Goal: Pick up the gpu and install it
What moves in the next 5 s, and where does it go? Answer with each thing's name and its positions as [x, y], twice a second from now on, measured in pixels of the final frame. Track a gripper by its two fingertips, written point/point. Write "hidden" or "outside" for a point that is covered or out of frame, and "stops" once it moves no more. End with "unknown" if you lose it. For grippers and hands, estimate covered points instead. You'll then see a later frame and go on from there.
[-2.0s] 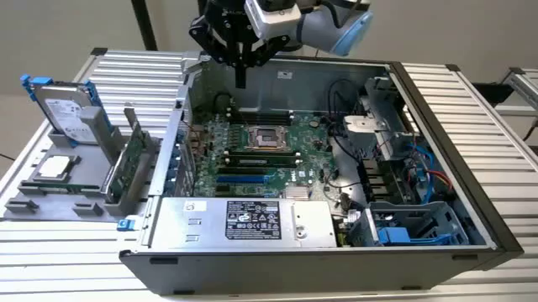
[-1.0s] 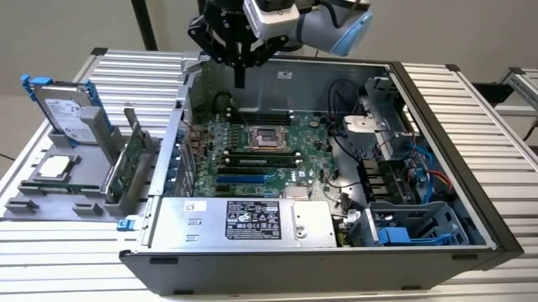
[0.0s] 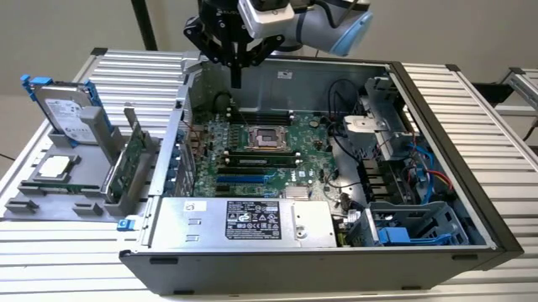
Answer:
gripper: [238, 86]/[238, 86] [236, 86]/[236, 86] [232, 86]/[232, 86] [229, 86]/[229, 86] [224, 85]/[224, 85] [220, 85]/[220, 85] [216, 85]/[216, 85] [213, 85]/[213, 85] [209, 85]/[209, 85] [204, 85]/[204, 85] [201, 85]/[201, 85]

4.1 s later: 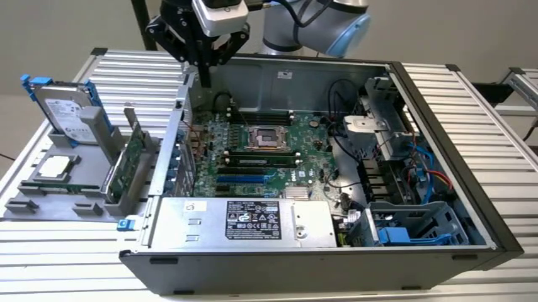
gripper: [208, 85]/[208, 85] [203, 85]/[203, 85] [200, 85]/[200, 85] [197, 85]/[197, 85] [193, 85]/[193, 85] [189, 84]/[189, 84] [187, 84]/[187, 84] [185, 84]/[185, 84] [182, 84]/[182, 84] [180, 84]/[180, 84] [177, 84]/[177, 84]

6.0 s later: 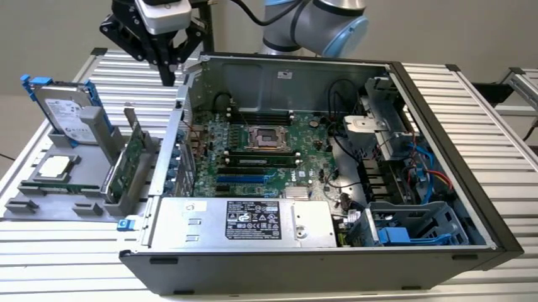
gripper: [171, 84]/[171, 84] [168, 84]/[168, 84] [164, 84]/[164, 84] [160, 84]/[160, 84] [158, 84]/[158, 84] [155, 83]/[155, 83] [152, 83]/[152, 83] [149, 83]/[149, 83] [146, 83]/[146, 83] [143, 83]/[143, 83] [140, 83]/[140, 83]

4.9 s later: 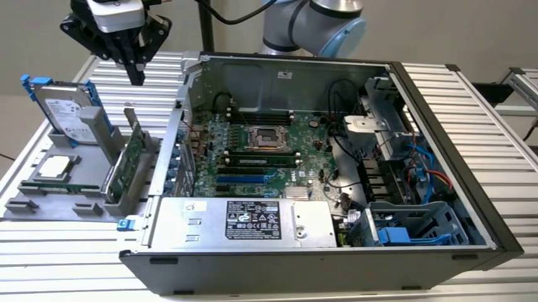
gripper: [140, 83]/[140, 83] [137, 83]/[137, 83] [134, 83]/[134, 83] [131, 83]/[131, 83] [128, 83]/[128, 83] [124, 83]/[124, 83] [121, 83]/[121, 83] [118, 82]/[118, 82] [115, 82]/[115, 82] [113, 82]/[113, 82] [110, 82]/[110, 82]

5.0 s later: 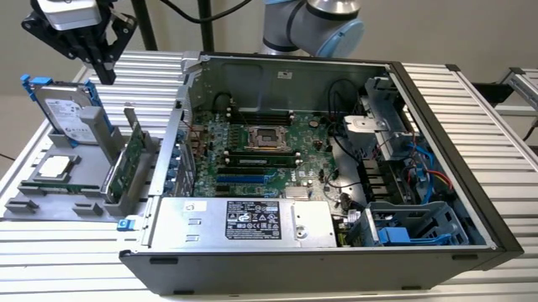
gripper: [110, 82]/[110, 82] [108, 82]/[108, 82] [106, 82]/[106, 82] [103, 82]/[103, 82] [102, 82]/[102, 82] [102, 82]/[102, 82] [102, 82]/[102, 82] [129, 75]/[66, 74] stops

